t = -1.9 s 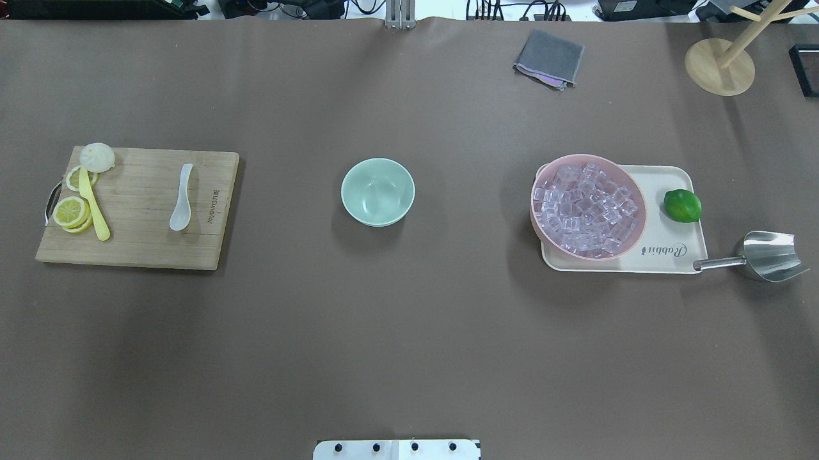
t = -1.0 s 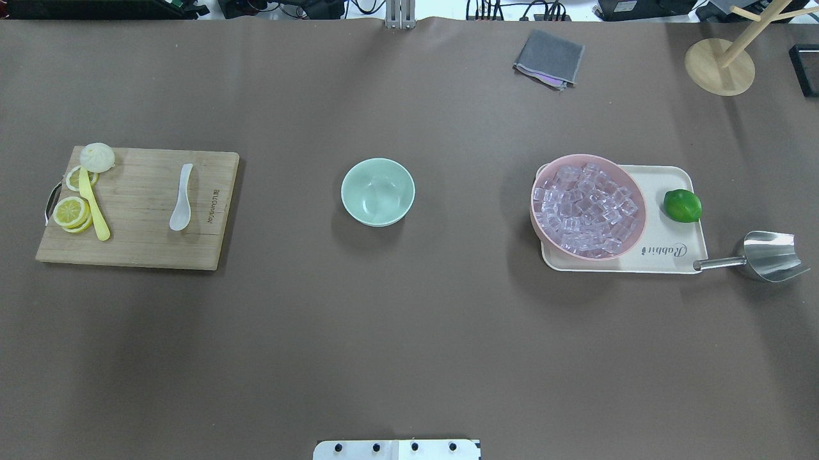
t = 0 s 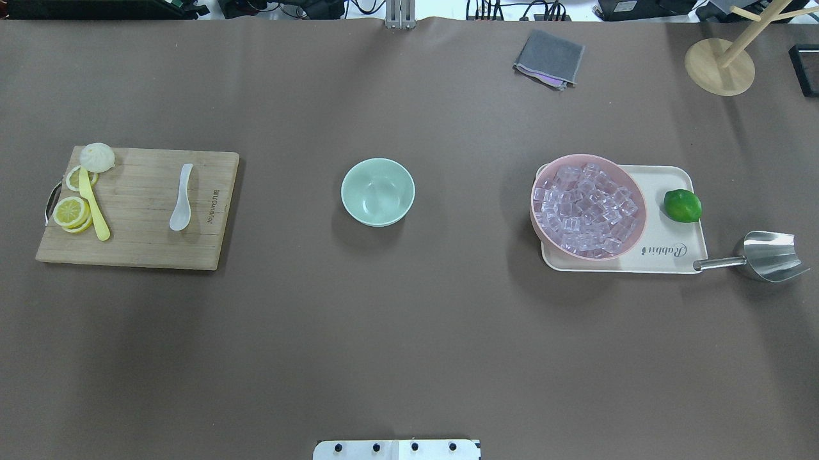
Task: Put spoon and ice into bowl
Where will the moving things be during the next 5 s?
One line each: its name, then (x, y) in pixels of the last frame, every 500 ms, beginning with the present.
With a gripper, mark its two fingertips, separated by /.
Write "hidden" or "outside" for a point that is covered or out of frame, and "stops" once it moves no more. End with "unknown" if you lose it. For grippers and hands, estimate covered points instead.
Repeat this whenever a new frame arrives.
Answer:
white ceramic spoon: (182, 201) (182, 201) (182, 201) (182, 201) (182, 201) (182, 201) (180, 201) (179, 201) (179, 201) (187, 201) (218, 190)
robot's left gripper: outside outside outside outside (68, 114)/(115, 117) (143, 152)/(190, 155) (162, 167)/(206, 172) (171, 172)/(202, 176) (183, 175)/(192, 176) (192, 175)/(201, 176) (222, 161)/(231, 160)
robot's right gripper: outside outside outside outside outside outside (774, 131)/outside (740, 135)/(789, 140) (730, 139)/(779, 144) (716, 138)/(766, 144) (652, 169)/(701, 175)

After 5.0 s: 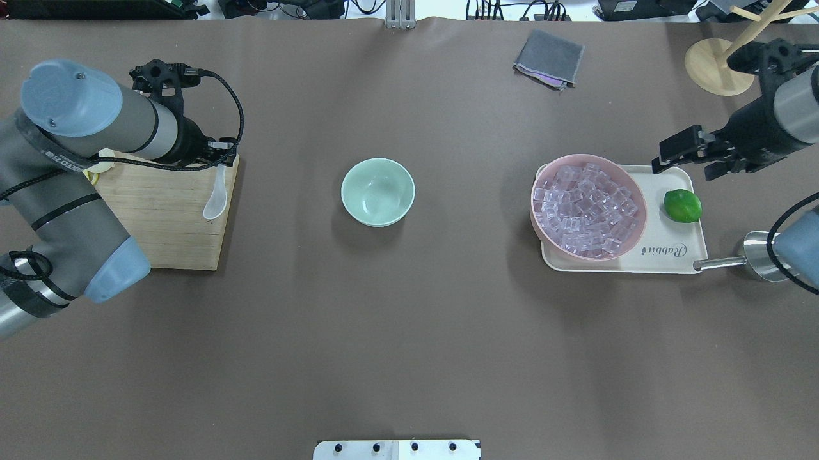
white ceramic spoon: (218, 190) (226, 186) (227, 185) (228, 185) (229, 185) (229, 185) (231, 186) (285, 189) (341, 180) (371, 159) (375, 158)
clear ice cube: (567, 222) (567, 222) (567, 222) (567, 222) (567, 222) (567, 222) (567, 221) (567, 207) (557, 192) (539, 185) (513, 193)
robot's left gripper: (221, 161)/(230, 161) (229, 157)/(238, 156) (229, 157)/(238, 156) (231, 157)/(240, 156) (231, 157)/(240, 156) (231, 157)/(240, 156) (232, 157)/(241, 157) (268, 157)/(277, 155) (370, 159)/(379, 157) (369, 131)/(378, 129) (367, 131)/(376, 129)
robot's right gripper: (654, 168)/(704, 174) (592, 186)/(638, 186) (565, 200)/(608, 193) (562, 207)/(599, 199) (559, 217)/(590, 209) (557, 221)/(586, 214) (564, 219)/(577, 216) (562, 206)/(575, 203) (552, 178)/(566, 177) (531, 174)/(546, 174) (506, 185)/(521, 185)

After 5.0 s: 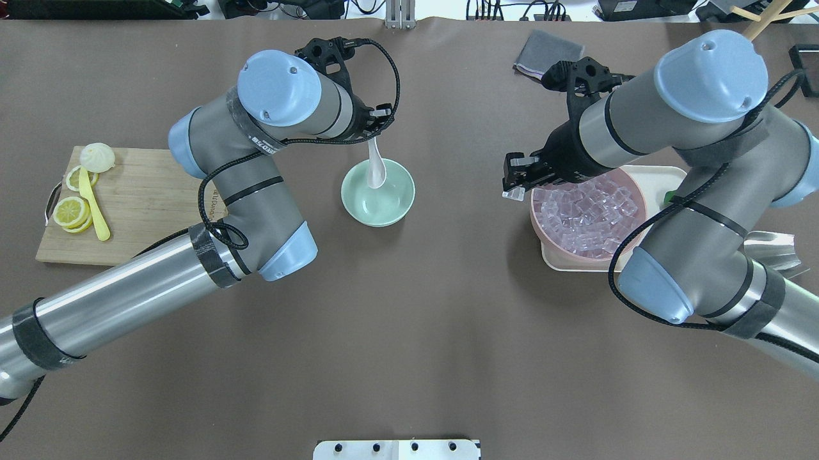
white ceramic spoon: (375, 157) (378, 180) stops
clear ice cube: (513, 193) (497, 194) (452, 184) (397, 175) (385, 192) (381, 207) stops
robot's left gripper: (367, 131)/(376, 129) (366, 138)/(379, 134) (292, 115)/(336, 105) (164, 88)/(210, 85) (145, 83)/(191, 80) (137, 79)/(184, 77) (85, 62)/(133, 63) outside/(30, 68) outside outside outside
robot's right gripper: (507, 185)/(522, 185) (489, 187)/(503, 187) (448, 179)/(463, 179) (389, 164)/(404, 166) (380, 180)/(394, 181) (367, 177)/(400, 181) (440, 162)/(492, 168) (597, 186)/(652, 184) (734, 186)/(789, 171) outside outside

